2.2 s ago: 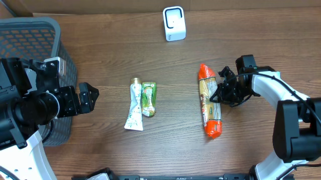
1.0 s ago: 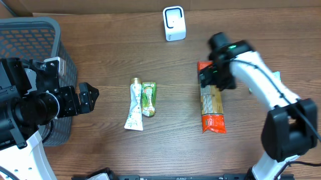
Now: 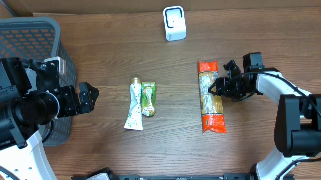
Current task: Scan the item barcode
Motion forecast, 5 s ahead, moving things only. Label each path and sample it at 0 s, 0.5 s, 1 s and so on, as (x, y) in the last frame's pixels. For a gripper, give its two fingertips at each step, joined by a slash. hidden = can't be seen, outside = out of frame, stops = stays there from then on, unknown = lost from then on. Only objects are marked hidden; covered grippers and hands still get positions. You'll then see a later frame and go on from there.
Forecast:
spaghetti pack with orange ends: (211, 97) (209, 103) (212, 105) (211, 105) (209, 105) (209, 105) (209, 105) (208, 104) (203, 100) (201, 82) (198, 67)
robot's right gripper: (209, 92)/(218, 94) (212, 101)/(212, 101) (226, 94)/(227, 94) (199, 106)/(214, 104) (183, 110)/(200, 107) (197, 100)/(221, 98) (197, 113)/(218, 111) (208, 115)/(211, 115) (202, 110)/(204, 110) (196, 84)/(198, 84) (195, 82)/(196, 81)

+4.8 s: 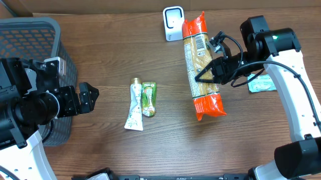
spaghetti pack with orange ends: (202, 66) (194, 67) (199, 53) (193, 5) (185, 11) (191, 11) (193, 15) (199, 22) (233, 37) (262, 75) (266, 83)
robot's right gripper: (198, 80)/(199, 80) (191, 81)/(193, 81) (195, 67)/(198, 67) (203, 20)/(206, 19) (194, 15)/(195, 13) (204, 14)/(205, 12) (200, 16)/(201, 13) (201, 28)/(202, 26) (251, 38)/(255, 39) (253, 82)/(256, 84) (255, 81)/(267, 96)

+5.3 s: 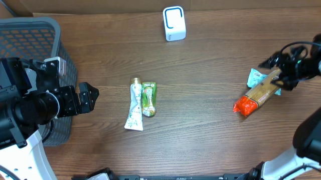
robot's right gripper: (259, 65)/(270, 80) (242, 58)/(258, 68) (227, 65)/(246, 71) (223, 70)/(243, 75) (223, 70)/(243, 75) (220, 71)/(240, 75) (213, 74)/(233, 77) (213, 74)/(234, 77) (201, 78)/(223, 79) (159, 99)/(179, 97) (146, 102)/(161, 100)

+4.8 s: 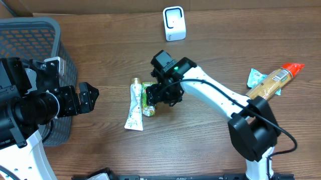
green snack pouch: (149, 99) (149, 99) (156, 103) (171, 91) (184, 74) (193, 61) (201, 48) (202, 16) hidden (180, 8) (179, 10)
robot's right gripper: (148, 104)/(165, 101) (146, 103)/(161, 101) (157, 113)/(158, 113) (169, 106)/(169, 106) (191, 88)/(192, 88) (194, 81)/(194, 81) (200, 65)/(200, 65) (204, 26)/(205, 26) (200, 1)/(201, 1) (191, 18)/(191, 17) (189, 19)/(190, 18)

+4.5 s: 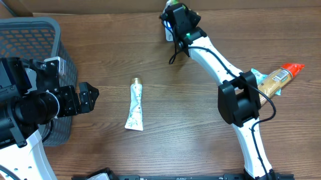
green snack pouch: (180, 8) (179, 10) (178, 10) (181, 8) (185, 7) (217, 13) (250, 20) (260, 33) (254, 49) (248, 66) (246, 73)
robot's right gripper: (191, 18)/(191, 17) (189, 19)/(190, 18) (192, 17)/(193, 17) (191, 15)/(191, 14) (195, 15)/(196, 15) (195, 26)/(195, 26) (236, 24)/(237, 24) (240, 68)/(241, 68) (238, 73)/(253, 82) (197, 69)/(216, 74) (146, 95)/(162, 94)

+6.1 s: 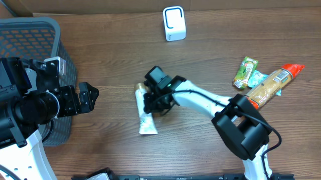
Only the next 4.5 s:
white tube with gold cap: (145, 109) (169, 105) (193, 102) (186, 104) stops
robot's right gripper: (146, 110)/(146, 110) (174, 101)/(174, 101) (190, 104)/(196, 101) (163, 113)/(182, 104) (180, 82)/(204, 79) (187, 77)/(212, 74) (186, 99)/(206, 96) (182, 111)/(200, 108) (177, 110)/(195, 108) (183, 106)/(187, 105)

